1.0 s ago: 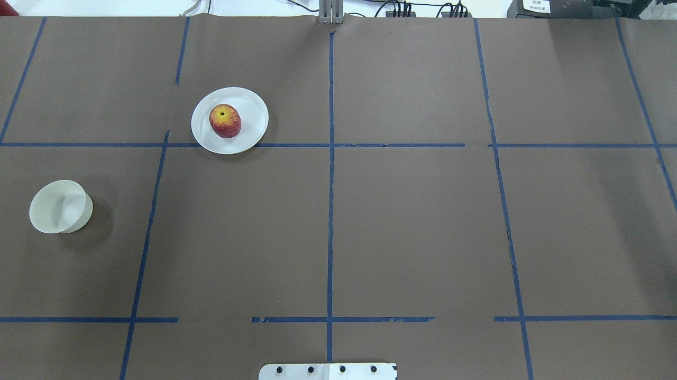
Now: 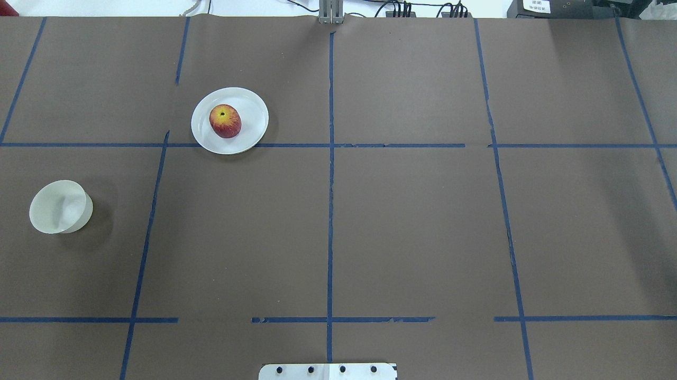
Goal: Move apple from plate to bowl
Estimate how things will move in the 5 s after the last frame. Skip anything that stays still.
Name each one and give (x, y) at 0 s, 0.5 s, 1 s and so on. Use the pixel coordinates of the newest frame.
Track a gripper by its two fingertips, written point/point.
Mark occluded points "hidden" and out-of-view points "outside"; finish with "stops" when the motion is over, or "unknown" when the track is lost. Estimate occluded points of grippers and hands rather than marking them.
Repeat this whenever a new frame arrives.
red and yellow apple: (225, 121) (225, 121) (225, 121) (225, 121) (225, 121) (225, 121) (223, 118) (221, 115) (186, 100) (84, 151) (41, 184)
robot's left gripper: outside outside outside/(19, 101) (117, 106)/(156, 99) (175, 105)/(213, 98) (202, 113)/(238, 104) (206, 124)/(241, 117) (211, 126)/(240, 121) (174, 102)/(202, 96) (63, 160)/(94, 158) (22, 187)/(53, 186)

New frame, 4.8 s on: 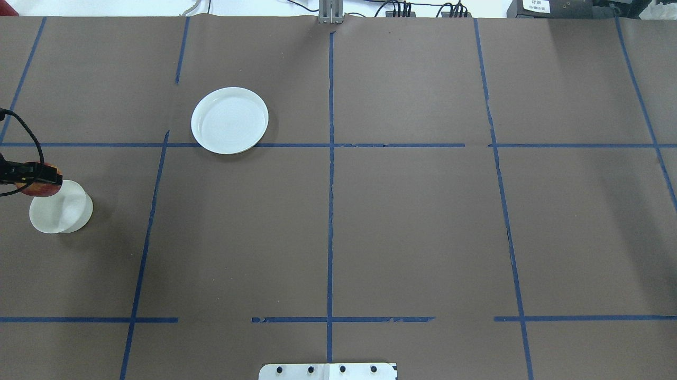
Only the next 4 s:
red and yellow apple: (40, 180) (41, 188) (54, 198) (60, 200) stops
robot's left gripper: (29, 181)/(59, 180) (29, 189)/(59, 189) (44, 199)/(73, 199) (42, 205)/(76, 205) (28, 198)/(68, 197) outside outside outside outside

